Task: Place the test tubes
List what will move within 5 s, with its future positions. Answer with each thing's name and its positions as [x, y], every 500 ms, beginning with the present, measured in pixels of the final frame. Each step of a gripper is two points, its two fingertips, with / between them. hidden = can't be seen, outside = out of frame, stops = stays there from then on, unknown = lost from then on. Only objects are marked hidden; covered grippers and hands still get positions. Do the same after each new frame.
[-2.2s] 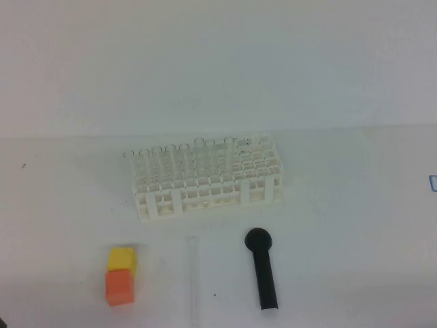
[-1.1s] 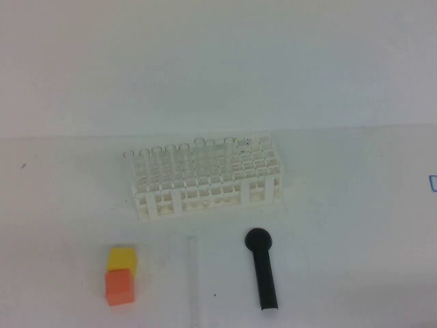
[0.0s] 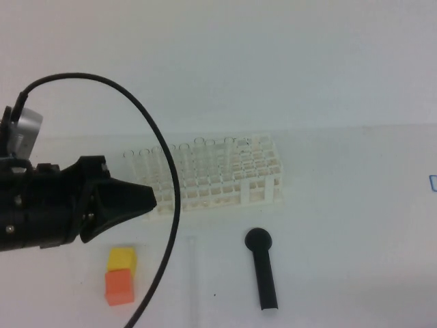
left gripper: [155, 204]/[151, 189] [142, 197]/[137, 180] [101, 182]/[94, 164] [175, 264]/[170, 262] [188, 264]/[183, 264] [187, 264]/[182, 264] [184, 264]/[178, 263] [187, 261]/[171, 259] [199, 279]/[173, 277] [208, 306]/[175, 304] [210, 301]/[185, 301]

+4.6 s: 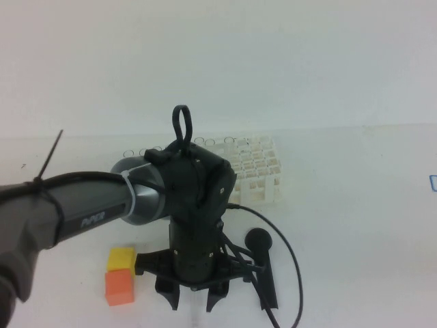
clear glass test tube: [194, 283] [203, 283] [199, 283] [196, 283] [196, 288] [207, 260] [218, 231] [231, 210] [249, 216] [267, 222] [280, 226]
left gripper: [209, 311]/[175, 309] [210, 299]/[188, 299] [208, 307]/[187, 308] [206, 314]/[186, 316] [197, 315]/[183, 313] [206, 292]/[192, 287] [215, 268]/[201, 262] [227, 250]/[213, 242] [248, 256]/[236, 244] [270, 261]/[259, 246] [286, 264]/[276, 246]

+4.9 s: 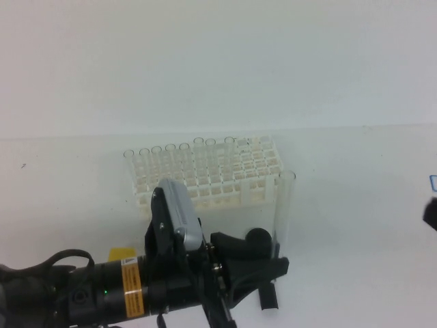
clear glass test tube: [281, 227] [276, 221] [270, 215] [264, 209] [259, 198] [296, 100] [356, 78] [382, 109] [397, 127] stops
left gripper: [287, 265]/[277, 247] [282, 259]/[272, 242] [277, 252]/[268, 236] [272, 246]/[263, 231] [271, 237]/[261, 221] [272, 231]/[268, 217] [192, 217]/[184, 200] [98, 217]/[90, 208] [65, 219]/[57, 214] [94, 220]/[86, 214] [88, 218]/[80, 211]
right gripper: [424, 217]/[432, 201] [368, 205]/[376, 181] [312, 193]/[319, 162] [256, 181]/[263, 142] [237, 178]/[239, 161] [272, 79]/[281, 64] [329, 56]/[343, 36] [355, 87]/[369, 68] [371, 106]/[385, 87] stops

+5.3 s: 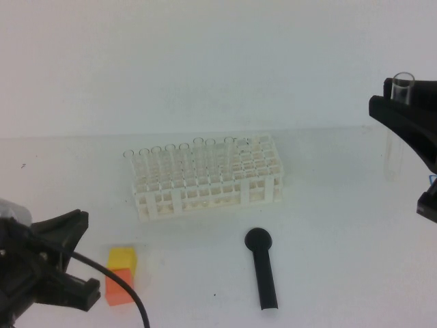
clear glass test tube: [397, 127] [390, 132] [383, 137] [371, 147] [365, 155] [364, 156] [376, 143] [337, 154] [302, 138] [288, 140] [263, 130]
right gripper: [371, 106]/[385, 87] [364, 110]/[378, 91] [358, 115]/[371, 95] [347, 126]/[360, 105] [341, 134]/[353, 112] [341, 135]/[352, 113] [352, 120]/[365, 101] [312, 133]/[323, 117] [278, 118]/[288, 104] [268, 117]/[281, 106] [249, 102]/[264, 97]

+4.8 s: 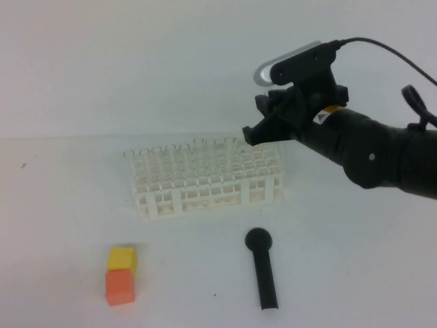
clear glass test tube: [271, 131] [250, 130] [247, 128] [247, 135] [247, 141] [245, 152] [244, 158] [242, 164] stops
right gripper: [257, 101]/[272, 95] [236, 103]/[251, 100] [231, 103]/[247, 100] [231, 111]/[247, 107] [232, 118]/[247, 113] [229, 130]/[249, 126] outside outside outside outside outside

